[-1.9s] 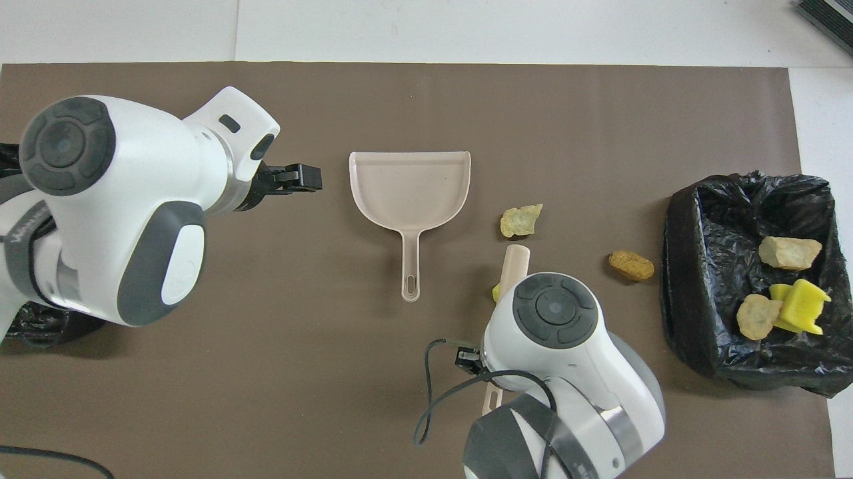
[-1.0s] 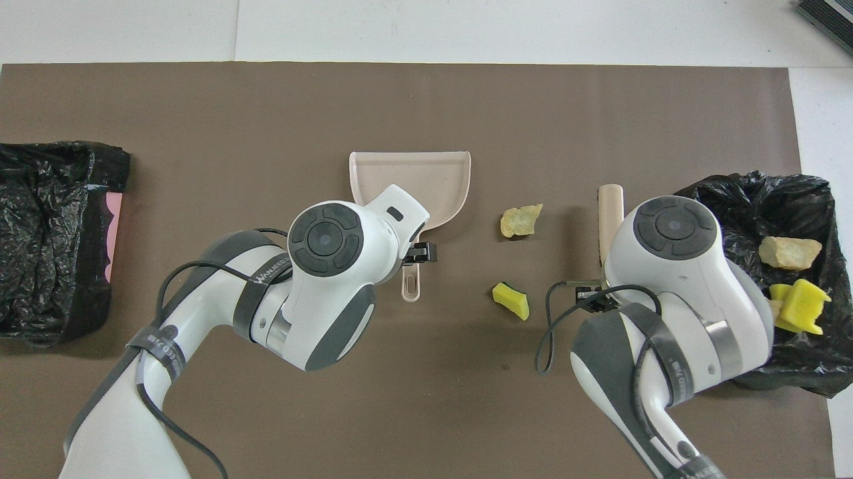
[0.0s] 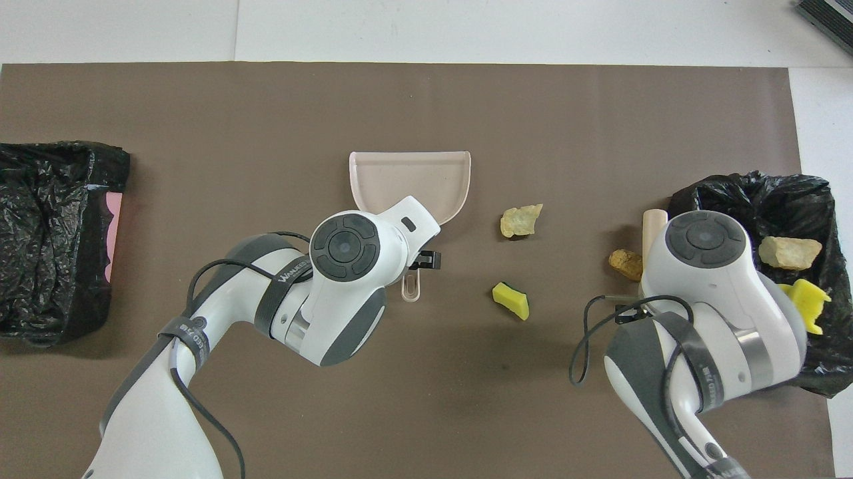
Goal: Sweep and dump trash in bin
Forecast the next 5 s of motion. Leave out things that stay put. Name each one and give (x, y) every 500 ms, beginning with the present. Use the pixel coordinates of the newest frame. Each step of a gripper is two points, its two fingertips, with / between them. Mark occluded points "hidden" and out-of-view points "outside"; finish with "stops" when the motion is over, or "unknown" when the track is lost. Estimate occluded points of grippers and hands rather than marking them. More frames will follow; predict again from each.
beige dustpan: (411, 200) (411, 200) (409, 198) (388, 196) (316, 237) (335, 267) (356, 279) (371, 285) (374, 290) stops
beige hand brush: (653, 286) (637, 289) (609, 285) (594, 277) hidden (649, 290) (618, 288) (589, 288) (470, 300) (438, 305) (503, 275)
brown nugget: (630, 265) (625, 264) hidden hidden (618, 265) (618, 265) (591, 262) (563, 262) (435, 264) (399, 269) (399, 269)
pale yellow food scrap: (520, 220) (520, 220) (520, 220) (520, 220) (520, 220) (520, 220) (520, 220) (518, 220) (438, 231) (434, 235) (436, 239)
yellow-green sponge piece: (510, 299) (510, 299) (510, 299) (510, 299) (510, 299) (510, 299) (510, 299) (509, 300) (451, 314) (435, 324) (437, 325)
robot's left gripper: (423, 258)/(374, 255) (412, 259)/(390, 257) (402, 256)/(386, 253) (317, 248)/(303, 238) (244, 269)/(238, 252) (259, 292)/(256, 275) (276, 304)/(272, 287) (313, 317)/(308, 301) stops
robot's right gripper: (663, 338)/(647, 336) (655, 341)/(640, 339) (615, 334)/(600, 333) (603, 317)/(587, 317) (640, 331)/(624, 330) (662, 336)/(646, 335) (646, 334)/(630, 334) (560, 333)/(546, 334) (473, 347)/(460, 349) (452, 361)/(438, 363) (525, 328)/(511, 331)

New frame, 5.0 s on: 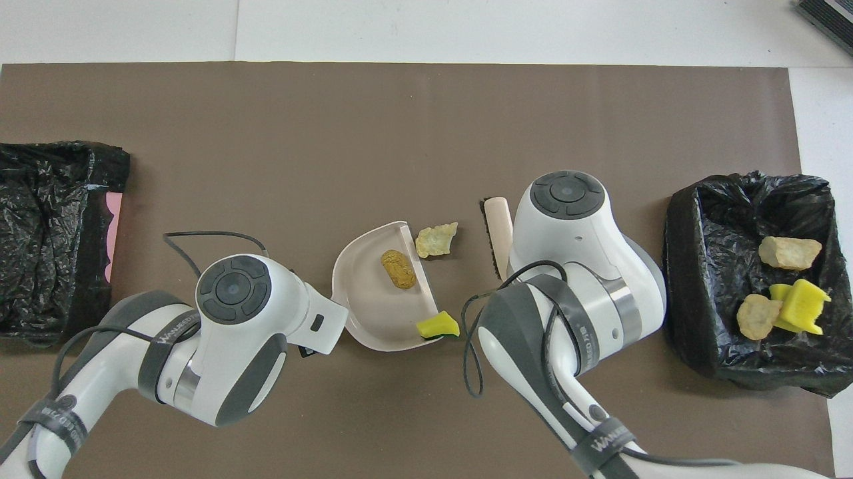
beige dustpan: (375, 291) (375, 291) (375, 291) (372, 290) (351, 277) (302, 247) (218, 225) (57, 232) (1, 240) hidden hidden
beige hand brush: (509, 273) (491, 276) (434, 311) (447, 302) (473, 287) hidden (392, 377) (384, 385) (384, 391) hidden (385, 391)
brown nugget: (399, 269) (399, 269) (364, 300) (364, 305) (343, 291) (297, 260) (218, 241) hidden hidden hidden hidden
pale yellow food scrap: (436, 239) (435, 239) (394, 292) (392, 299) (372, 282) (325, 246) (247, 222) (66, 232) hidden hidden (17, 221)
yellow-green sponge piece: (437, 325) (435, 326) hidden (409, 327) (394, 309) (354, 269) (283, 241) (101, 246) hidden hidden (16, 258)
robot's left gripper: (312, 323)/(306, 307) (311, 323)/(306, 308) (311, 324)/(306, 308) (310, 326)/(304, 311) (289, 313)/(280, 300) (217, 295)/(204, 282) (99, 285)/(84, 273) outside outside outside outside
robot's right gripper: (531, 325)/(517, 328) (514, 303)/(501, 307) (455, 352)/(443, 359) (471, 344)/(459, 349) (501, 343)/(487, 347) (446, 414)/(431, 417) (404, 441)/(389, 442) (396, 444)/(382, 445) (397, 438)/(368, 439) (422, 383)/(365, 383) (528, 336)/(469, 350)

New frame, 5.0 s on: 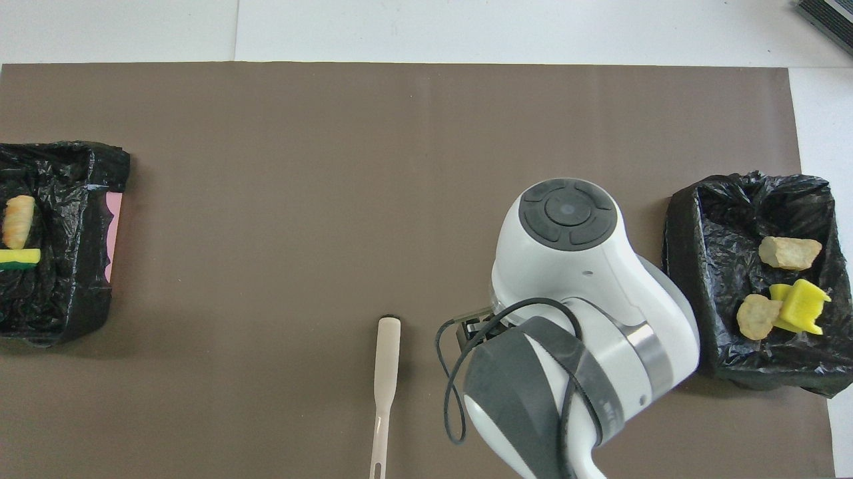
beige dustpan: hidden hidden hidden (0, 186) (3, 173) (95, 150) (253, 187) (370, 204) (421, 205) (438, 201) (437, 203)
brown nugget: hidden (0, 258) (5, 246) (27, 243) (29, 242) (29, 242) hidden (29, 242) stops
pale yellow food scrap: (17, 221) (65, 233) (65, 233) (65, 233) (65, 233) (65, 233) hidden (65, 233) stops
yellow-green sponge piece: (16, 258) (36, 264) (32, 264) (24, 271) (23, 271) (23, 271) hidden (23, 271) stops
robot's left gripper: outside outside outside outside outside (13, 217)/outside (208, 261)/(188, 255) (375, 282)/(357, 278) (416, 262)/(400, 260) (440, 263)/(423, 262) (437, 258)/(406, 258)
robot's right gripper: (536, 333)/(477, 347) (624, 272)/(562, 285) (744, 204)/(678, 207) (817, 217)/(747, 212) (832, 237)/(758, 233) stops

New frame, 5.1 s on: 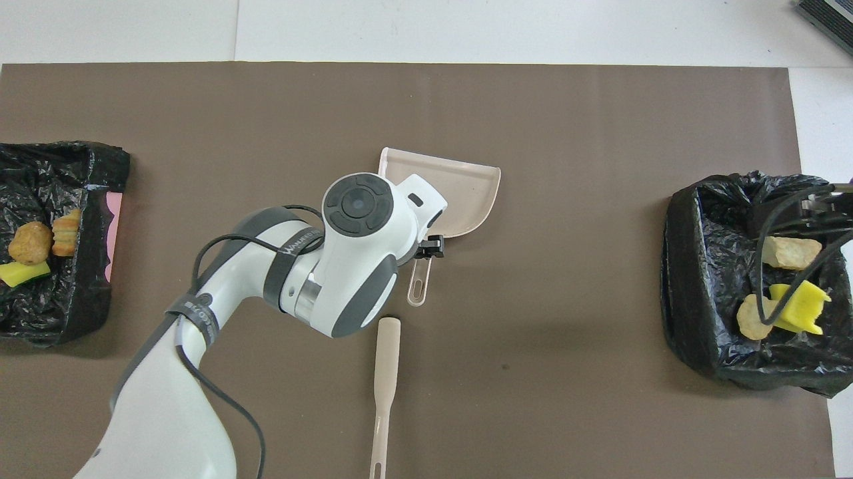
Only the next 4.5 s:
robot's left gripper: (426, 253)/(386, 254) (354, 229)/(300, 239) (271, 216)/(217, 223) (189, 222)/(135, 219) (133, 215)/(69, 208) (66, 228)/outside (53, 260)/outside (59, 258)/outside (71, 257)/outside (74, 258)/outside

